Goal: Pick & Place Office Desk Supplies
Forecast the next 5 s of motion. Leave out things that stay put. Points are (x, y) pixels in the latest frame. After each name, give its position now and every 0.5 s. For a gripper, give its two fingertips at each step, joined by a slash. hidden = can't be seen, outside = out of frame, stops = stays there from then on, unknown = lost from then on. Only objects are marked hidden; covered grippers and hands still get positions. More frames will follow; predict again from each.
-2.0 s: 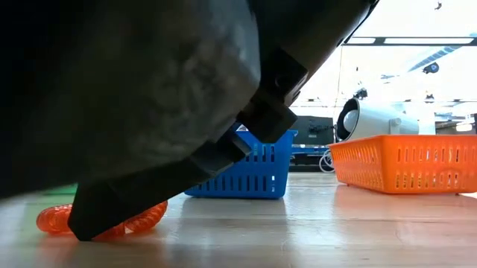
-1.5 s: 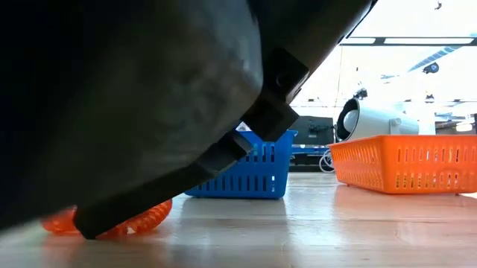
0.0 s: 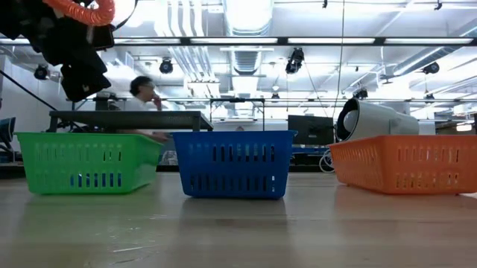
orange coiled wrist keyring: (78, 3) (83, 31) (76, 49) (71, 50) (87, 42) (110, 78) (118, 112) (113, 128) hidden hidden hidden
green plastic basket: (89, 162) (89, 162) (89, 162) (89, 162) (89, 162) (89, 162) (89, 162) (90, 161) (93, 159) (96, 157) (97, 156)
robot's right gripper: outside (83, 24)/(90, 25) (69, 36)/(76, 37) (64, 29)/(70, 31) (74, 23)/(79, 25) (115, 74)/(119, 77) (118, 87)/(121, 90) (107, 122)/(111, 124) (103, 147)/(108, 148) (103, 161)/(108, 162) (101, 159)/(111, 162)

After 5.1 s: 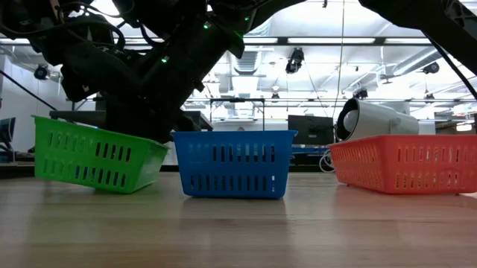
green plastic basket: (98, 156) (89, 162) stops
robot's right gripper: (100, 159)/(112, 162) (88, 136)/(103, 141) (83, 104)/(98, 110) (79, 54)/(93, 61) (139, 40)/(148, 47) (262, 50)/(266, 54) (299, 28)/(300, 34) (307, 33)/(308, 38) (305, 24)/(306, 31) stops

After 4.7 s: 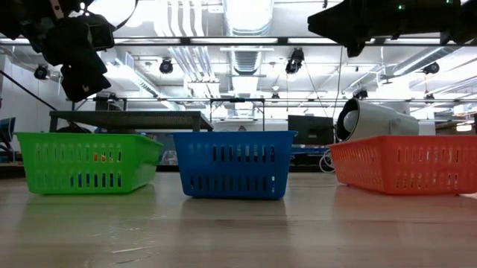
robot's left gripper: (109, 86)/(105, 72) (109, 86)/(105, 72) (111, 84)/(107, 71) (96, 87)/(98, 79) (74, 132)/(71, 129) (84, 140)/(89, 137) (81, 149)/(92, 146) (86, 155)/(102, 152) (83, 167)/(101, 165) (84, 173)/(100, 171) (88, 172)/(96, 172)

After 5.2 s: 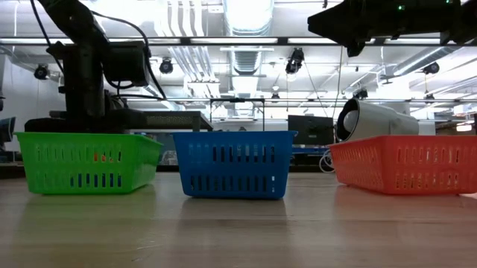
orange coiled wrist keyring: hidden hidden hidden hidden hidden hidden hidden (130, 89) (115, 111) (106, 138) (101, 156)
robot's left gripper: (90, 172)/(94, 172) (93, 171)/(93, 171) (91, 164)/(91, 164) (95, 149)/(95, 149) (105, 133)/(105, 133) (126, 108)/(126, 108) (148, 67)/(148, 67) (134, 47)/(134, 47) (121, 75)/(121, 75) (118, 108)/(118, 108) (107, 135)/(107, 135)

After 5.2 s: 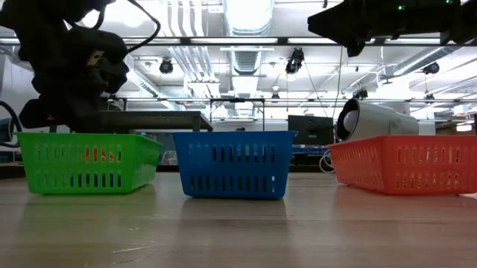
orange coiled wrist keyring: (98, 160) (83, 171) stops
robot's left gripper: (102, 140)/(102, 140) (96, 144)/(104, 136) (95, 145)/(105, 135) (139, 93)/(144, 82) (168, 31)/(171, 21) (161, 20)/(163, 7) (158, 34)/(163, 21) (158, 47)/(166, 34) (184, 35)/(195, 23) (161, 25)/(169, 14) (153, 31)/(159, 20)

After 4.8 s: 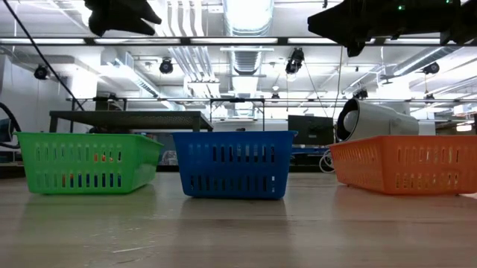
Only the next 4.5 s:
orange plastic basket: (410, 164) (410, 164) (410, 164) (410, 164) (410, 164) (410, 164) (410, 164) (410, 164) (411, 164) (420, 164)
robot's left gripper: (154, 33)/(160, 23) (151, 41)/(157, 32) (153, 52)/(159, 44) (141, 50)/(145, 42) (135, 27)/(127, 11) stops
robot's right gripper: (305, 24)/(306, 30) outside/(308, 3) outside outside/(336, 8) (391, 22)/(398, 35) (436, 84)/(447, 89) (425, 118)/(438, 120) (414, 138)/(427, 140) (414, 153)/(425, 155) (416, 152)/(418, 152)

